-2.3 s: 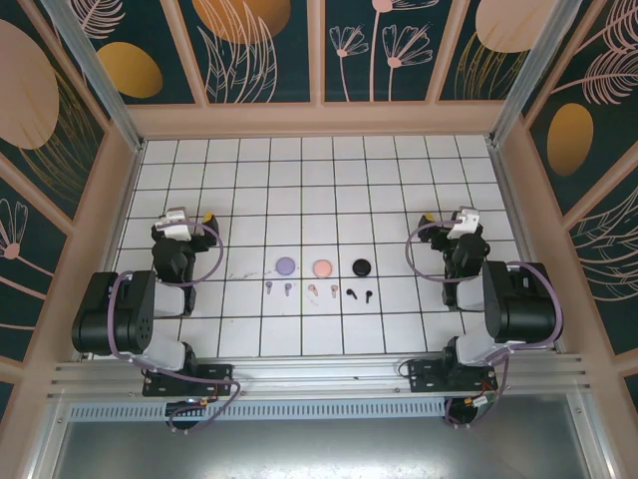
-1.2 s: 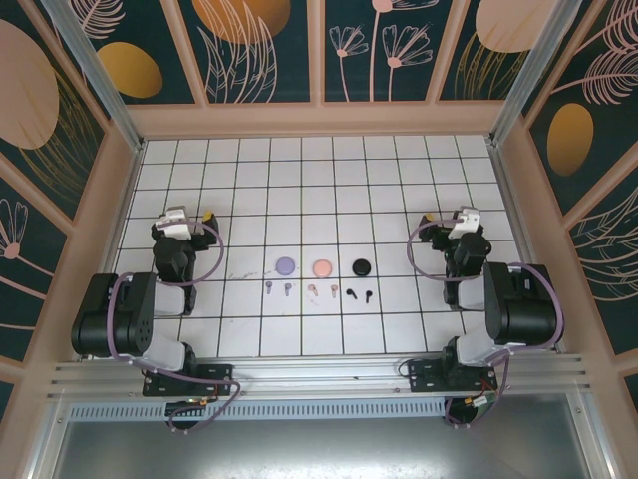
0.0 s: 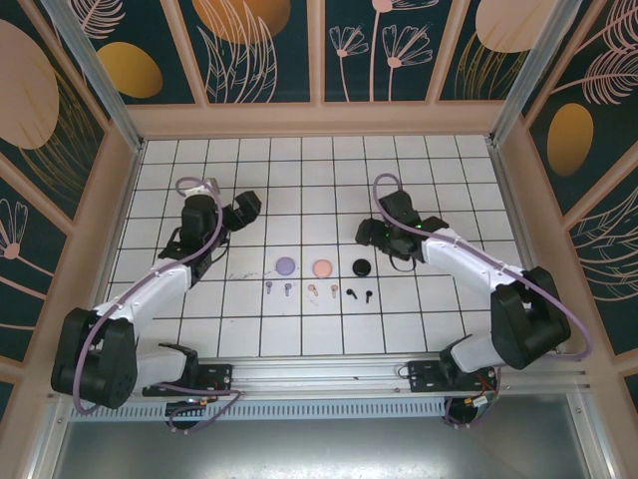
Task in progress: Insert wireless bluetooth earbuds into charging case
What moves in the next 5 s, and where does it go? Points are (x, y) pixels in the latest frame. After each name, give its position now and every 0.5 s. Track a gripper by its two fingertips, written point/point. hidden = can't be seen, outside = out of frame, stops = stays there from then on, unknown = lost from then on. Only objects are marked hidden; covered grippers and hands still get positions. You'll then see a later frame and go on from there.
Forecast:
black round charging case: (362, 267) (362, 267) (362, 267) (362, 267) (361, 263) (361, 240) (364, 212) (360, 210) (358, 210) stops
robot's left gripper: (225, 207)/(251, 193) (256, 209)/(285, 197) (260, 209)/(288, 198) (259, 211)/(288, 199) (260, 211)/(287, 198) (278, 205)/(300, 196) (329, 214)/(344, 213) (347, 212)/(358, 212) (353, 209)/(360, 209) (356, 209)/(359, 209) (355, 214)/(357, 214)
robot's right gripper: (364, 236)/(391, 244) (355, 256)/(382, 265) (353, 261)/(376, 269) (353, 264)/(373, 270) (356, 264)/(370, 268) (358, 226)/(371, 234) (360, 202)/(370, 213) (358, 201)/(367, 213) (354, 201)/(363, 213) (354, 201)/(363, 213) (368, 177)/(385, 198)

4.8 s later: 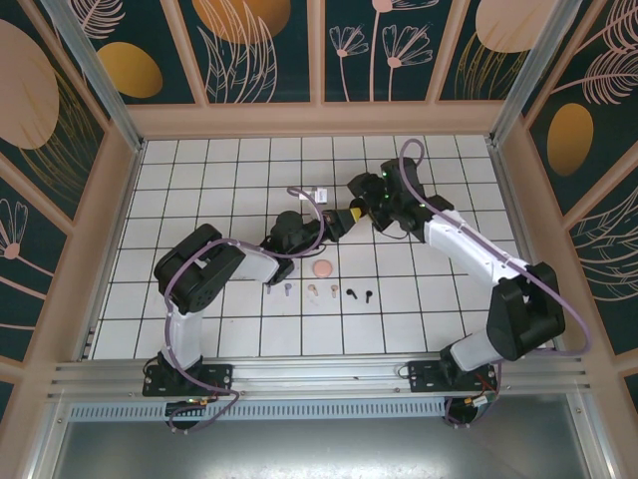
black round charging case: (359, 208) (350, 217) (351, 224) (350, 223) (350, 221) (354, 221) stops
robot's left gripper: (357, 209)/(359, 209) (348, 217)/(350, 218) (349, 224)/(351, 225) (351, 222)/(352, 223) (350, 220)/(351, 221) (352, 219)/(353, 220) (357, 226)/(358, 227) stops
robot's right gripper: (352, 188)/(368, 210) (367, 200)/(387, 208) (357, 214)/(373, 214) (358, 226)/(371, 226) (363, 221)/(375, 222) (367, 218)/(378, 218) (367, 220)/(374, 219) (368, 222)/(374, 222) (368, 226)/(373, 225) (365, 228)/(370, 228) (364, 224)/(366, 223)

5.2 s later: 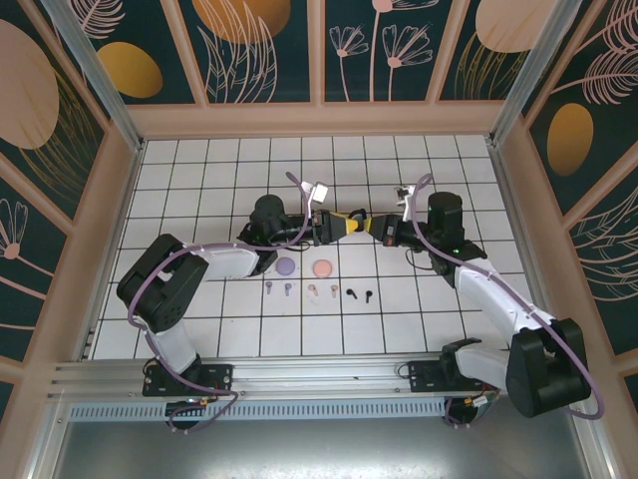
black round charging case: (357, 221) (365, 206) (357, 206) (350, 206) (347, 208) (347, 208) (346, 214) (318, 203) (291, 192) (286, 182) (284, 179)
robot's left gripper: (357, 219)/(358, 221) (335, 187)/(348, 196) (340, 189)/(350, 202) (339, 204)/(346, 216) (343, 204)/(347, 213) (345, 210)/(347, 213) (344, 216)/(346, 218) (317, 190)/(321, 193) (292, 191)/(296, 195) (285, 180)/(290, 183) (284, 179)/(289, 182)
robot's right gripper: (365, 222)/(365, 222) (373, 206)/(373, 206) (368, 195)/(368, 195) (357, 205)/(358, 205) (354, 205)/(354, 204) (354, 205)/(354, 205) (353, 203)/(366, 195) (361, 263)/(376, 260) (351, 286)/(366, 281) (343, 288)/(356, 282) (342, 292)/(353, 286)

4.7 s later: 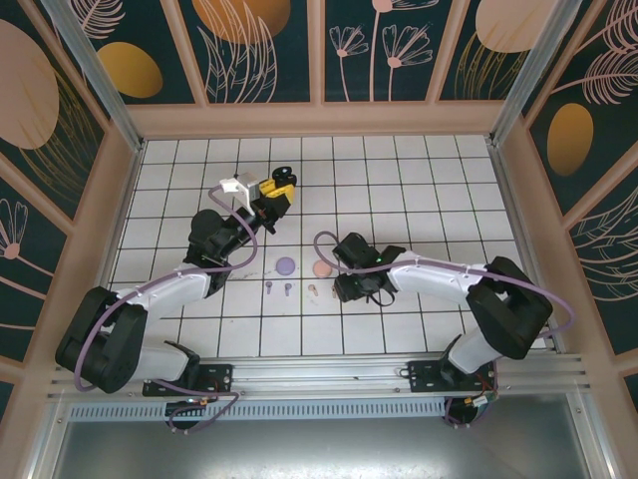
black round charging case: (284, 179) (284, 179) (284, 180) (289, 183) (306, 196) (317, 200) (323, 196) stops
robot's left gripper: (285, 179)/(289, 183) (284, 179)/(289, 182) (284, 179)/(289, 183) (285, 181)/(290, 185) (299, 191)/(304, 196) (316, 201)/(321, 207) (323, 194)/(328, 200) (326, 194)/(330, 200) stops
robot's right gripper: (342, 290)/(355, 284) (343, 293)/(354, 287) (345, 292)/(352, 288) (347, 287)/(351, 285) (359, 229)/(363, 228) (350, 183)/(354, 182) (337, 184)/(340, 182) (331, 185)/(334, 183) (325, 189)/(327, 187) stops

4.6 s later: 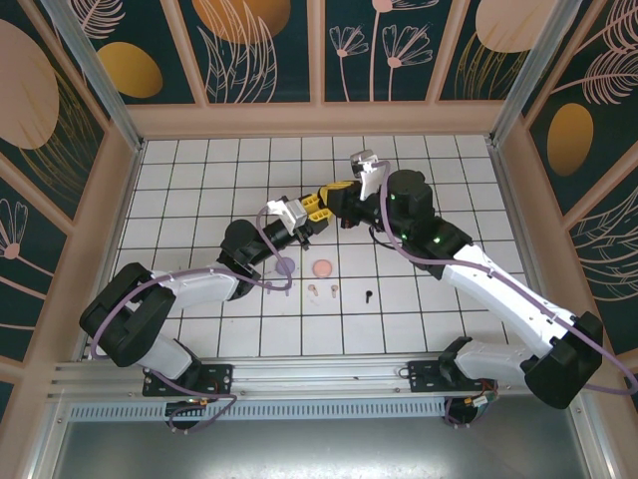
black round charging case: (327, 196) (327, 196) (327, 196) (326, 195) (324, 194) (318, 196) (314, 197) stops
black earbud: hidden hidden hidden hidden (324, 195) (318, 197) (314, 198) stops
robot's left gripper: (328, 197)/(333, 203) (328, 198)/(333, 204) (327, 198)/(332, 204) (326, 195)/(331, 200) (326, 194)/(330, 200) (318, 197)/(323, 203) (314, 198)/(319, 204) stops
robot's right gripper: (325, 189)/(327, 187) (326, 192)/(328, 191) (321, 196)/(324, 194) (313, 196)/(333, 185) (360, 170)/(386, 167) (377, 263)/(397, 269) (368, 287)/(382, 292) (364, 288)/(376, 291) (363, 290)/(373, 292) (366, 291)/(372, 292) (363, 275)/(366, 275)

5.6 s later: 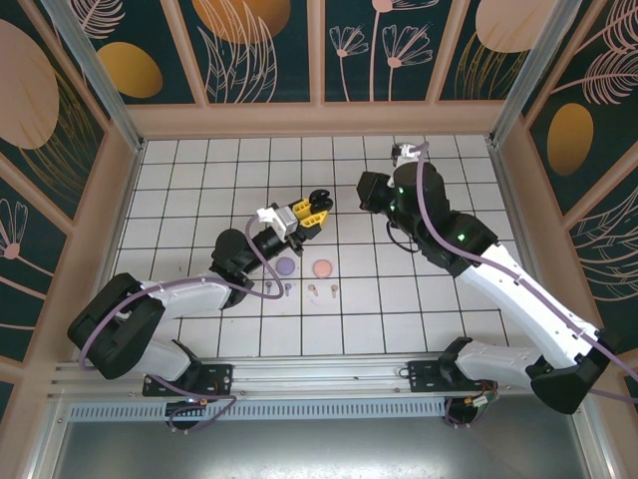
black round charging case: (320, 202) (322, 200) (325, 199) (326, 200) (327, 201) (327, 201) (326, 200) (326, 200) (331, 208) (335, 216) (338, 221)
robot's left gripper: (320, 201)/(325, 208) (325, 199)/(330, 206) (326, 199)/(330, 206) (327, 201)/(331, 207) (327, 201)/(331, 208) (327, 201)/(331, 208) (327, 202)/(332, 208) (327, 201)/(331, 207) (331, 207)/(335, 213) (335, 212)/(338, 219) (343, 217)/(346, 223)
robot's right gripper: (363, 175)/(367, 176) (346, 169)/(350, 169) (330, 180)/(334, 179) (329, 185)/(333, 184) (335, 188)/(338, 188) (333, 190)/(335, 190) (329, 196)/(335, 195) (333, 183)/(358, 181) (346, 171)/(351, 171) (336, 190)/(336, 190) (345, 210)/(346, 210)

